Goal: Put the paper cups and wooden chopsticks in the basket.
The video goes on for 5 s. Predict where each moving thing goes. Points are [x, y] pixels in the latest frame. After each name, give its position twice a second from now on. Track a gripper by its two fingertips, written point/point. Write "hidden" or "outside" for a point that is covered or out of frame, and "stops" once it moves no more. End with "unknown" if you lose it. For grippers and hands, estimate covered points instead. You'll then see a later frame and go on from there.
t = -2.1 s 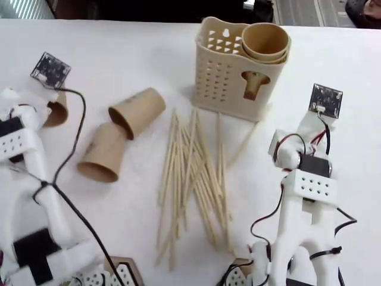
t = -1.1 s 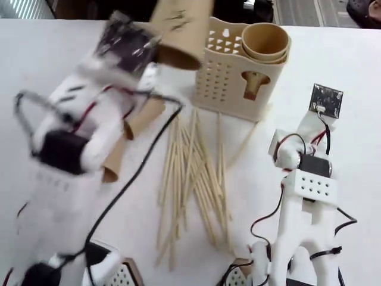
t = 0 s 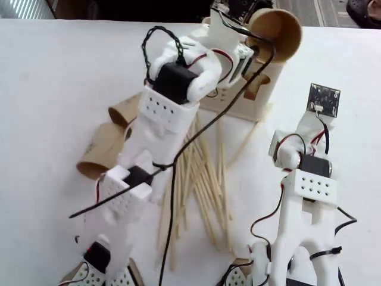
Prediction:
left gripper: [248, 41]/[256, 48] [245, 31]/[260, 42] [242, 8]/[273, 18] [229, 13]/[270, 32] [79, 23]/[133, 34] [1, 58]/[43, 57] [13, 97]/[43, 93] [33, 122]/[64, 118] [50, 142]/[81, 139] [53, 143]/[82, 139] [54, 144]/[83, 140]
right gripper: [292, 138]/[313, 143] [292, 138]/[313, 143] [292, 138]/[313, 143] [305, 126]/[326, 131] [319, 80]/[344, 86] [309, 52]/[333, 58] [297, 45]/[319, 50] [294, 41]/[312, 45] [292, 38]/[306, 41] [294, 37]/[304, 40] [290, 32]/[301, 35]

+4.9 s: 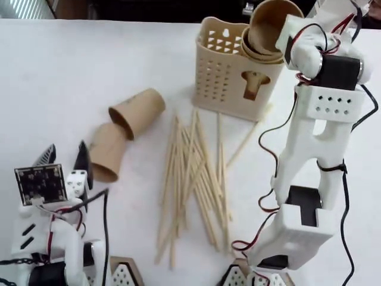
brown paper cup: [273, 30] [267, 36] [265, 40] [264, 43] stops
brown paper cup: [137, 113] [137, 113] [137, 113] [137, 113] [137, 113] [137, 112] [138, 111] [140, 113] [148, 122] [148, 128] [147, 133]
left gripper: [54, 144]/[83, 140] [57, 144]/[85, 141] [46, 147]/[74, 141] [27, 153]/[53, 141] [11, 157]/[37, 141] stops
right gripper: [295, 31]/[305, 34] [281, 33]/[294, 36] [239, 51]/[253, 51] [174, 82]/[188, 77] [122, 110]/[136, 100] [123, 122]/[137, 111] [131, 122]/[142, 113] [143, 121]/[150, 115] [155, 122]/[161, 118] [152, 134]/[159, 129] [151, 142]/[158, 138]

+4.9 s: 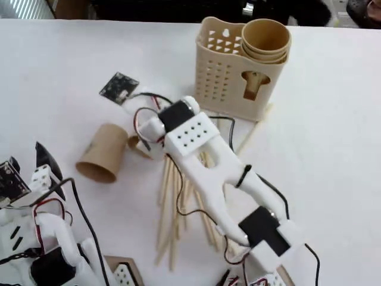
brown paper cup: [147, 133] [148, 136] [149, 138] [160, 133] [180, 154] [182, 163] [186, 159] [201, 131] [223, 87] [242, 49] [255, 40]
brown paper cup: [103, 153] [103, 153] [103, 153] [103, 153] [103, 153] [103, 153] [103, 152] [103, 149] [102, 145] [102, 142] [102, 142]
left gripper: [11, 157]/[37, 141] [11, 157]/[37, 141] [11, 157]/[37, 141] [10, 154]/[36, 139] [39, 137]/[69, 136] [77, 156]/[101, 174] [80, 151]/[100, 169] [81, 149]/[97, 164] [83, 149]/[94, 160] [84, 150]/[91, 156] [84, 150]/[91, 156]
right gripper: [151, 143]/[158, 138] [155, 140]/[161, 135] [159, 138]/[165, 133] [170, 124]/[176, 120] [192, 144]/[198, 139] [195, 153]/[201, 148] [199, 150]/[205, 145] [216, 123]/[224, 119] [242, 80]/[252, 77] [265, 44]/[276, 43] [274, 38]/[285, 38]

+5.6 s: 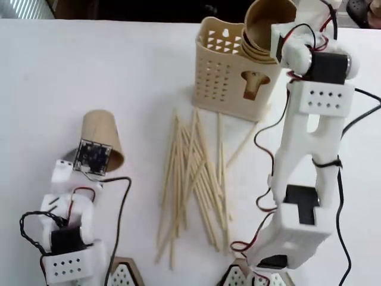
brown paper cup: [269, 28] [270, 29] [265, 38] [264, 42] stops
brown paper cup: [102, 141] [102, 141] [101, 141] [108, 131] [147, 90] [186, 49] [250, 38] [267, 37] [263, 36] hidden [52, 157]
left gripper: [83, 150]/[90, 156] [83, 150]/[90, 156] [83, 150]/[90, 156] [88, 141]/[94, 146] [120, 95]/[124, 102] [152, 50]/[155, 59] [224, 32]/[228, 40] [249, 35]/[254, 41] [248, 20]/[259, 25] [240, 5]/[263, 12] [182, 3]/[215, 11]
right gripper: [284, 31]/[296, 32] [283, 15]/[302, 20] [273, 27]/[290, 29] [283, 38]/[303, 41] [292, 82]/[312, 86] [302, 127]/[322, 132] [305, 143]/[325, 148] stops

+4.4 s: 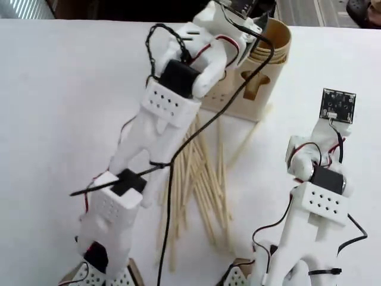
brown paper cup: hidden [52, 157] hidden [36, 116] [36, 116] [41, 119] [48, 123] [49, 123] [54, 122] [62, 120] [70, 108]
left gripper: [247, 6]/[268, 13] [213, 0]/[245, 7] [73, 41]/[97, 48] [0, 94]/[13, 97] [0, 104]/[11, 108] [0, 111]/[13, 114] [17, 109]/[38, 112] [11, 113]/[26, 123] [9, 115]/[22, 131] [25, 112]/[43, 129] [49, 107]/[60, 117]
right gripper: [305, 143]/[325, 148] [305, 143]/[325, 148] [295, 143]/[316, 147] [290, 144]/[310, 147] [287, 145]/[307, 148] [285, 145]/[305, 148] [285, 145]/[305, 148] [285, 145]/[305, 148] [281, 146]/[301, 148] [275, 148]/[295, 148] [275, 148]/[295, 148]

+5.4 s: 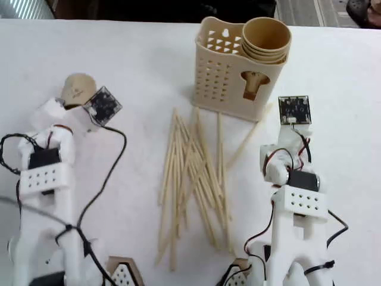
brown paper cup: [77, 98] [143, 112] [199, 145] [217, 158] [213, 158] [203, 163] [212, 165] [221, 140] [257, 52] [262, 26] [261, 20]
left gripper: [69, 102]/[73, 108] [128, 118]/[134, 124] [184, 144]/[191, 151] [174, 148]/[197, 166] [107, 141]/[138, 152] [92, 151]/[122, 161] [93, 156]/[124, 162] stops
right gripper: [275, 148]/[295, 148] [286, 142]/[308, 145] [296, 142]/[317, 146] [256, 154]/[279, 148] [222, 171]/[246, 153] [212, 173]/[224, 163] [224, 162]/[232, 157] [239, 135]/[248, 129] [278, 48]/[289, 46] [282, 21]/[293, 21] [282, 12]/[292, 12]

